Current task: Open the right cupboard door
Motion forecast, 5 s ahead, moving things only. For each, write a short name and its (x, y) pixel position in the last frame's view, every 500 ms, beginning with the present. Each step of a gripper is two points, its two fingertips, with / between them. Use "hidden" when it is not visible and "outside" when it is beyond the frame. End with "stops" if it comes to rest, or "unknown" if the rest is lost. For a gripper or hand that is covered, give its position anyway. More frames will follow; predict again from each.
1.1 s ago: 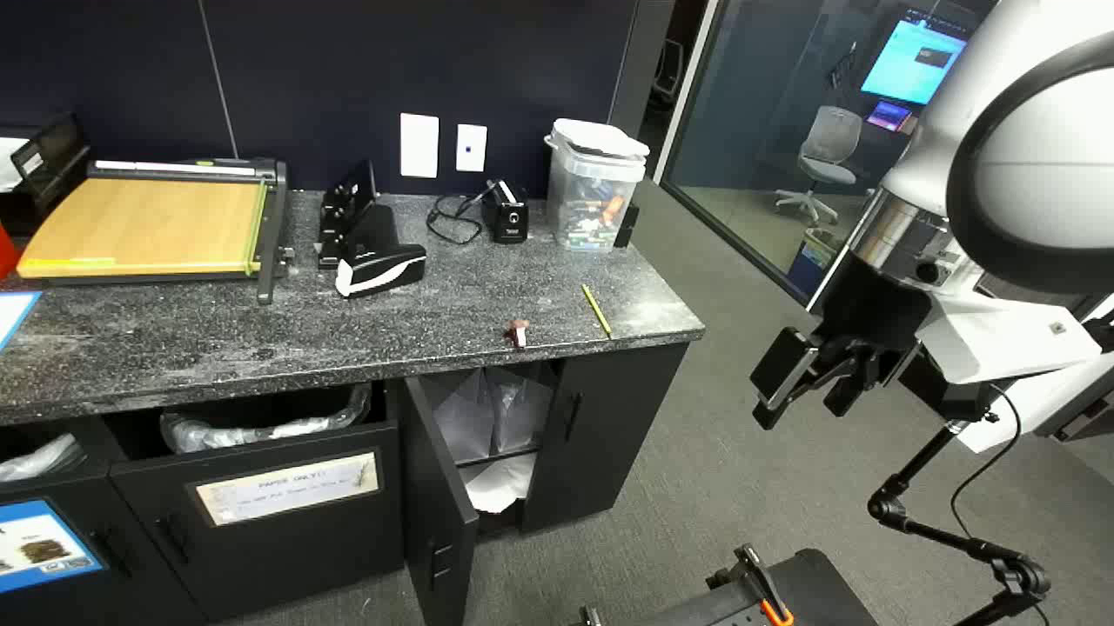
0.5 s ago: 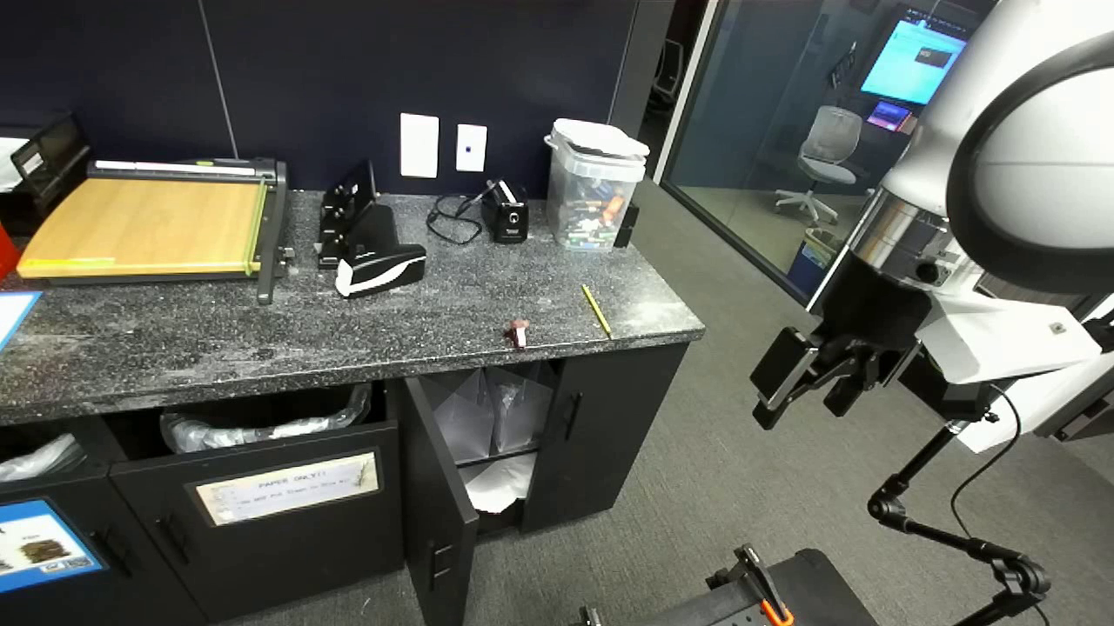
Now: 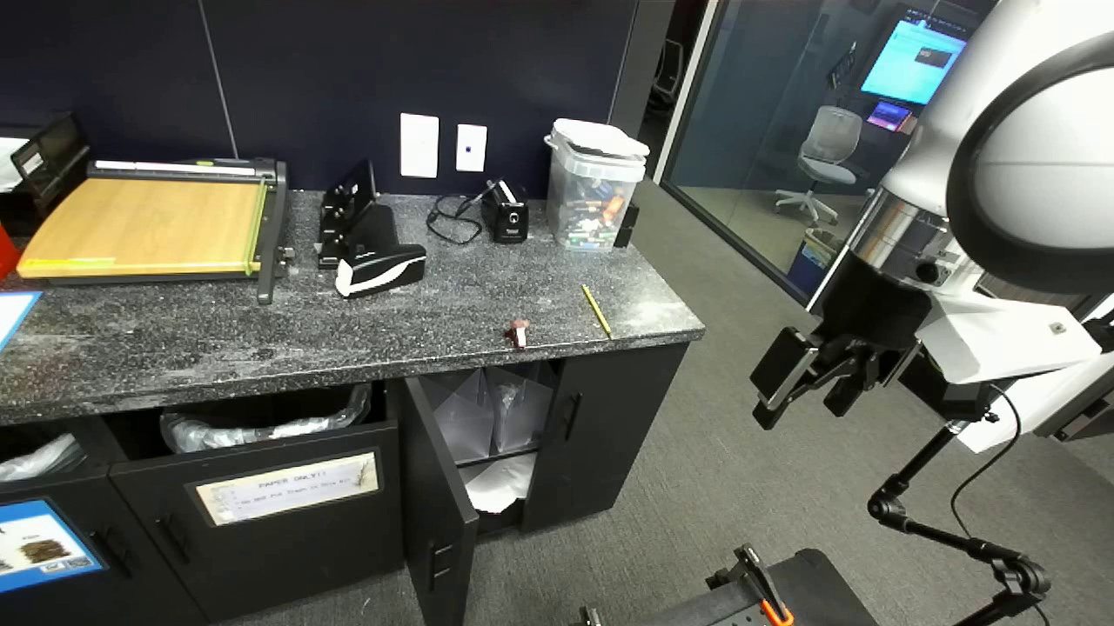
black cupboard door: (599, 433) (599, 433) (599, 433) (599, 433) (599, 433) (599, 433) (599, 433) (599, 433) (601, 436) (610, 450) (618, 461)
robot gripper: (764, 423)/(835, 410) (711, 409)/(773, 398) (658, 395)/(711, 385) (608, 384)/(651, 375) (587, 405)/(627, 397) (567, 426)/(604, 419) (562, 423)/(596, 416) (560, 417)/(589, 412) (574, 419)/(581, 418) (596, 442)/(603, 440) (621, 461)/(628, 459)

